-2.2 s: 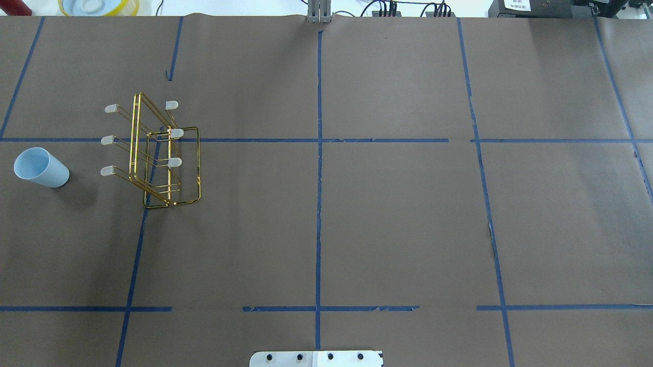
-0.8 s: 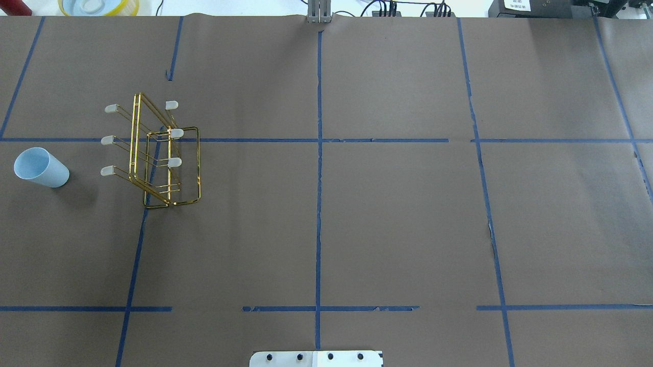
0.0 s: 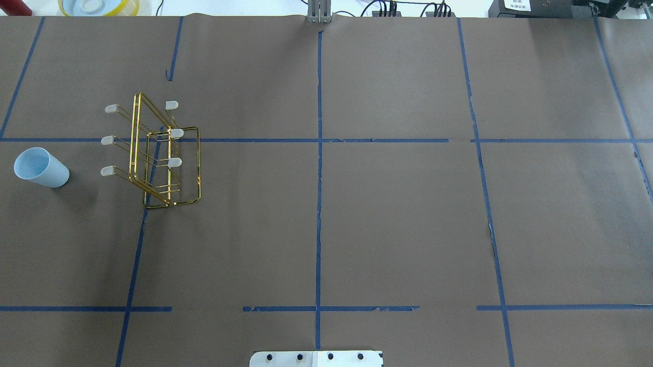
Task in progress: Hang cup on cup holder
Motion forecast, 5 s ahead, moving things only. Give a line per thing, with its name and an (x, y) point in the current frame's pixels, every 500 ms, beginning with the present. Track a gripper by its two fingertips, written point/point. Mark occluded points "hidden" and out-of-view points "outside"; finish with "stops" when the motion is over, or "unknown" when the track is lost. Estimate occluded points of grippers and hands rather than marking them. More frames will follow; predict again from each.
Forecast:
robot's left gripper: outside outside outside outside outside outside/(0, 202) outside/(38, 213) (3, 201)/(44, 205) (9, 190)/(49, 192) (16, 182)/(55, 182) (18, 177)/(57, 176)

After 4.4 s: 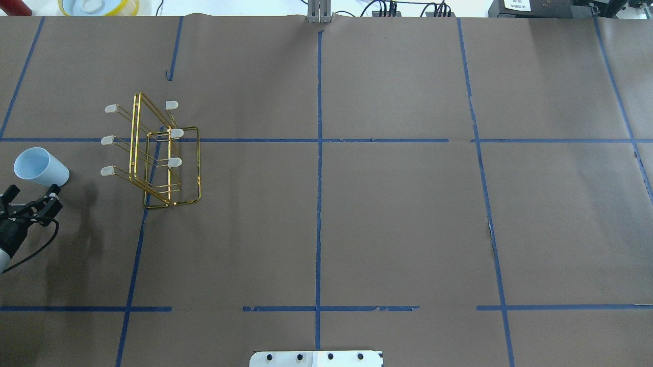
light blue cup: (41, 167) (41, 167) (41, 167) (40, 167) (40, 166) (43, 152) (34, 141) (26, 142) (30, 149) (36, 158) (41, 166)
robot's left gripper: (15, 184)/(54, 185) (18, 178)/(57, 177) (20, 172)/(58, 170) (27, 166)/(64, 164) (29, 163)/(63, 161) (36, 151)/(64, 151) (25, 134)/(60, 141) (7, 131)/(45, 144) (11, 130)/(45, 147) (14, 137)/(40, 152) (28, 146)/(37, 157)

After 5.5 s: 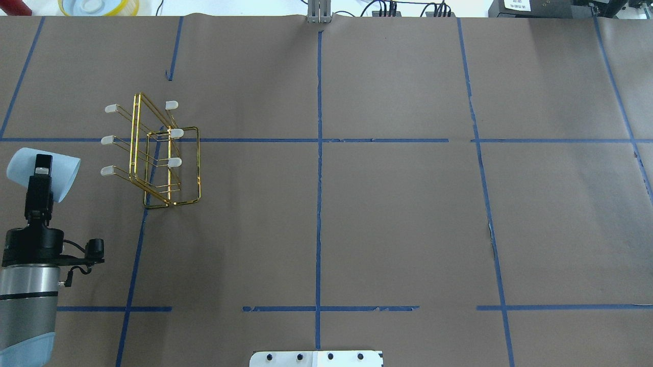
light blue cup: (45, 173) (55, 174) (64, 175) (65, 171) (71, 172) (74, 169) (77, 166) (85, 168) (89, 170) (105, 179) (118, 183)
robot's left gripper: (51, 159)/(47, 168) (68, 163)/(58, 171) (74, 162)/(61, 170) (76, 159)/(59, 166) (83, 161)/(62, 167) (82, 157)/(61, 163) (88, 154)/(66, 161) (98, 156)/(74, 162) (102, 157)/(77, 162) (107, 159)/(77, 166) (109, 159)/(75, 167)

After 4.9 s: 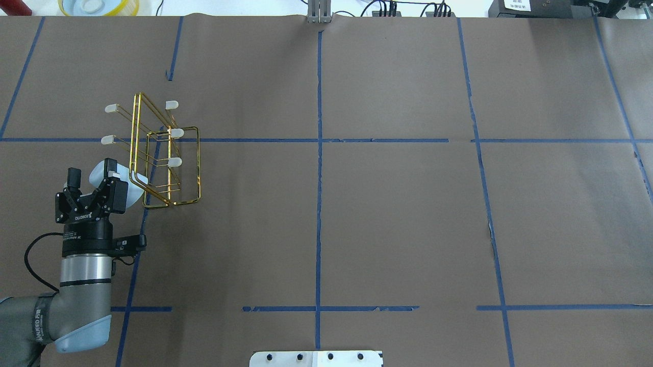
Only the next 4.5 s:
robot's left gripper: (109, 159)/(75, 167) (69, 142)/(44, 154) outside/(5, 150) outside/(25, 158) outside/(31, 134) outside/(1, 124) outside outside outside outside

